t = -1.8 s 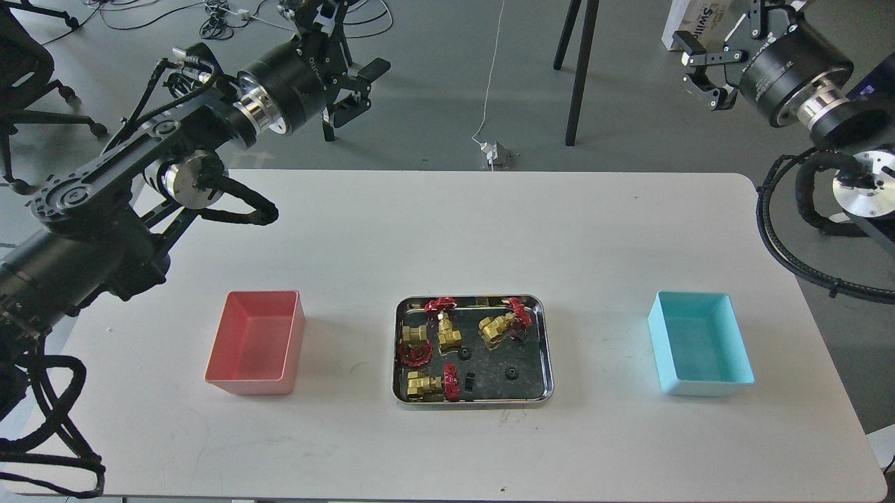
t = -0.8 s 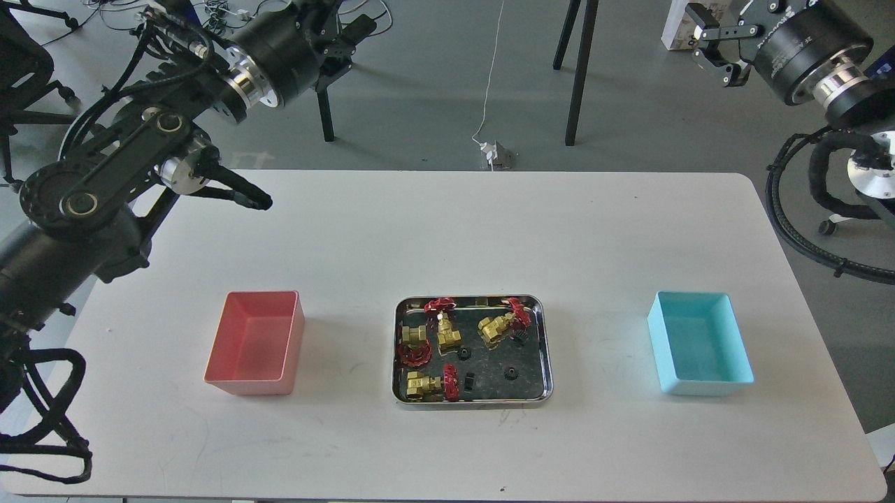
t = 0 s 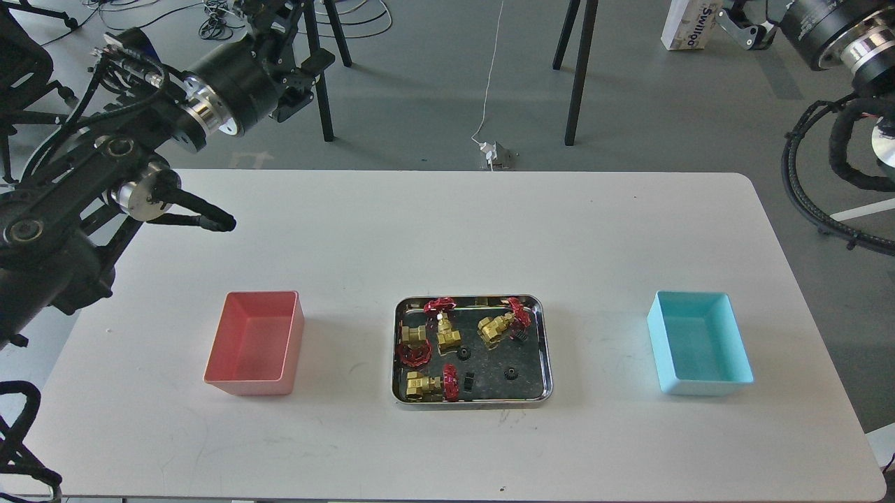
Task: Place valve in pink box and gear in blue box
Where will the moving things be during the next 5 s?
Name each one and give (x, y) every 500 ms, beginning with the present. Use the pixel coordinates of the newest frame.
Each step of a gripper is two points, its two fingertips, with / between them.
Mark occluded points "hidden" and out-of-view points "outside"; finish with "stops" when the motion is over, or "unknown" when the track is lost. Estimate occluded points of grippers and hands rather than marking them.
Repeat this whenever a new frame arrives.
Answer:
robot's left gripper: (328, 5)/(332, 70) outside/(279, 61) outside/(336, 38) outside/(278, 3) outside (384, 93)/(348, 81) (443, 268)/(418, 210) (431, 317)/(411, 265) (425, 353)/(405, 307) (420, 340)/(405, 308) (415, 339)/(404, 318)

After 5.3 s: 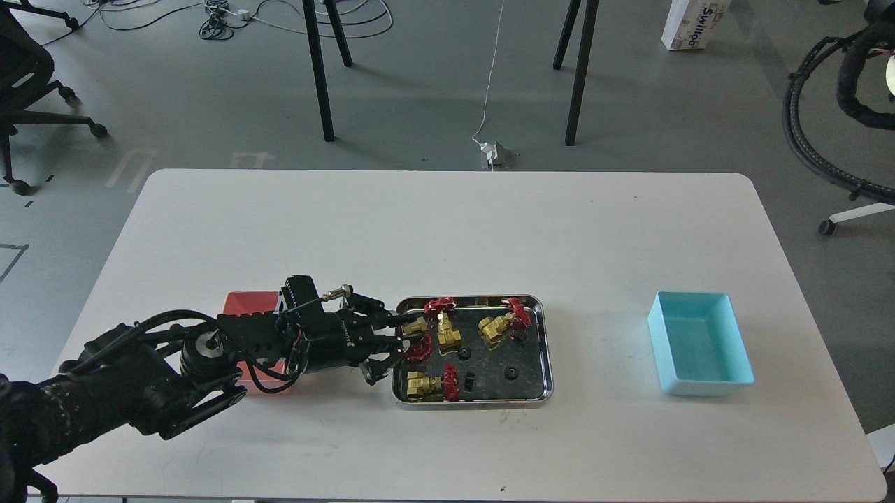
brass valve with red handwheel: (415, 340) (383, 306) (283, 288) (247, 309) (270, 336) (277, 344) stops
robot's left gripper: (413, 335)/(409, 326) (381, 298)/(375, 290) (274, 282)/(266, 274) (239, 304)/(230, 295) (258, 302)/(219, 273) (187, 73)/(138, 72) outside outside outside outside outside
robot's right gripper: outside outside outside outside outside (575, 20)/(597, 71) (507, 269)/(547, 247) (535, 385)/(569, 351) (522, 396)/(556, 366) (493, 383)/(525, 349) (484, 386)/(511, 355)

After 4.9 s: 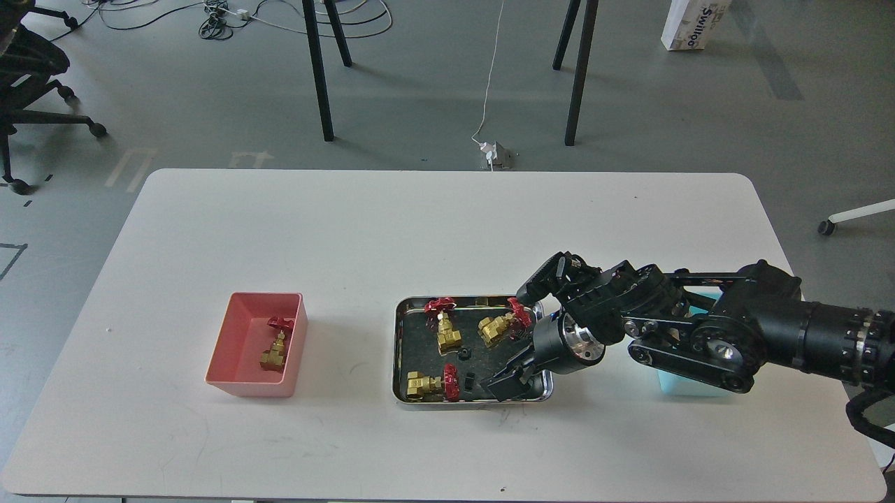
small black gear: hidden hidden hidden hidden hidden hidden hidden hidden (509, 378) (576, 319) (709, 304)
robot's right gripper: (485, 386)/(512, 355) (494, 386)/(519, 357) (484, 390)/(505, 364) (490, 393)/(509, 370) (494, 394)/(510, 372) (492, 392)/(508, 370) (497, 391)/(511, 370) (503, 393)/(512, 380) (510, 386)/(513, 382) (562, 285)/(566, 282) (712, 302)/(716, 301)

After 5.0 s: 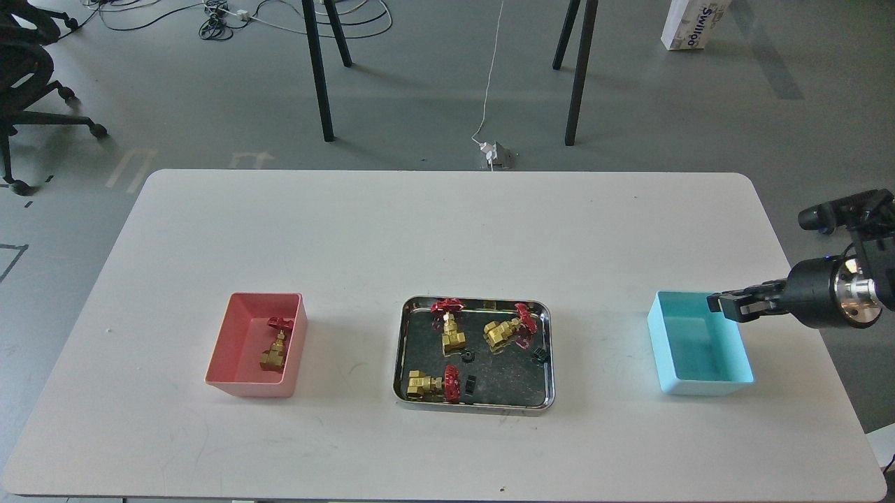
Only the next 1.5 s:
small black gear: (715, 303) (714, 330) (709, 340) (708, 344)
robot's right gripper: (713, 304)/(718, 302) (699, 336)/(740, 325) (664, 223)/(707, 230) outside/(706, 18)

